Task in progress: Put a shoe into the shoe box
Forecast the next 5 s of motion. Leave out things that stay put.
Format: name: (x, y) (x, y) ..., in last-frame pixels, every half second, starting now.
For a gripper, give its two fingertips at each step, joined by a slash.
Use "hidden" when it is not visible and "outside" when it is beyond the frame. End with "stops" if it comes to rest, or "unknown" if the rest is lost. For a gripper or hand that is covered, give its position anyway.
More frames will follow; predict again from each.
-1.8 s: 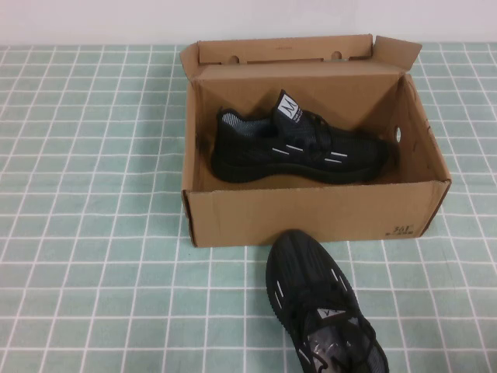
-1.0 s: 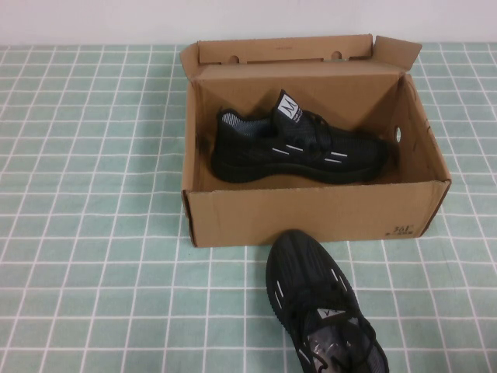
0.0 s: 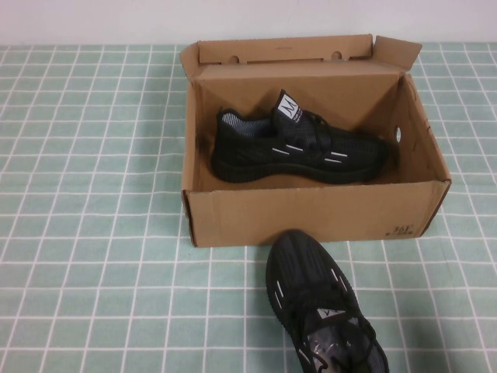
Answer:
robot's right gripper: outside outside outside outside outside (495, 231)/(495, 231) (422, 307)/(422, 307) outside outside/(324, 365) outside/(322, 365) (302, 364)/(304, 362)

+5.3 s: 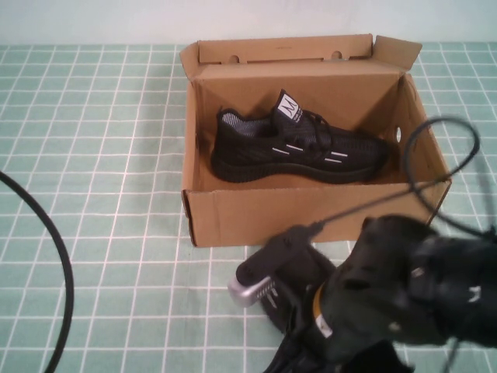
black sneaker: (328, 322) (310, 251) (321, 217) (338, 192) (342, 188) (342, 190) (351, 195) (352, 195) (351, 194) (354, 203) (358, 213)
robot's left gripper: outside (0, 255)/(0, 254) (110, 224)/(110, 224) (178, 170)/(179, 170) (181, 175)/(190, 130) (263, 187)/(277, 129) (287, 176)/(291, 164) (278, 173)/(283, 163) (271, 157)/(277, 149) (279, 162)/(284, 155) (283, 166)/(289, 160)
robot's right gripper: (304, 355)/(305, 355) (301, 265)/(301, 264) (327, 206)/(327, 205) (388, 183)/(389, 182) (387, 184)/(388, 183) (385, 188)/(386, 187) (386, 190)/(387, 188) (385, 205)/(421, 135) (377, 166)/(441, 170) (337, 140)/(389, 175) (295, 157)/(343, 194)

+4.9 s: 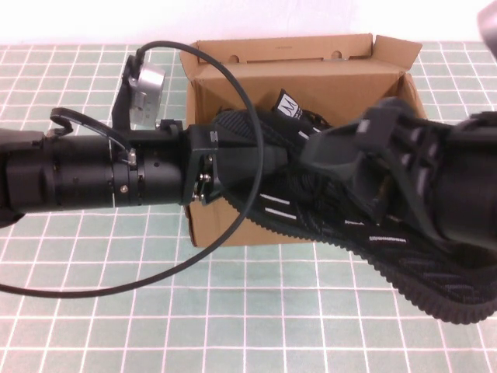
black sneaker: (357, 211) (358, 216) (360, 209) (385, 202) (371, 192) (345, 149) (329, 134) (323, 153) (318, 172) stops
robot's left gripper: (282, 165)/(288, 158) (281, 171)/(287, 165) (275, 173)/(293, 143) (170, 120)/(171, 74) (174, 145)/(175, 144) (85, 167)/(85, 167) outside outside outside outside outside
robot's right gripper: (311, 155)/(359, 192) (278, 181)/(311, 201) (299, 188)/(301, 189) (363, 160)/(365, 161) (365, 159)/(366, 160) (326, 138)/(327, 138) (280, 109)/(281, 110) (266, 158)/(267, 158) (286, 183)/(287, 183) (279, 179)/(297, 184) (335, 131)/(371, 123)

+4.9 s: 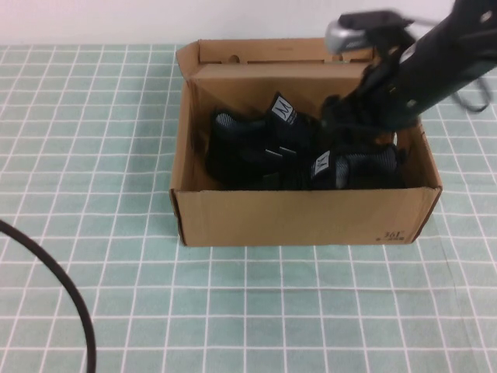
robot's right gripper: (315, 143)/(352, 138) (487, 43)/(489, 42) outside outside outside outside outside outside outside outside outside

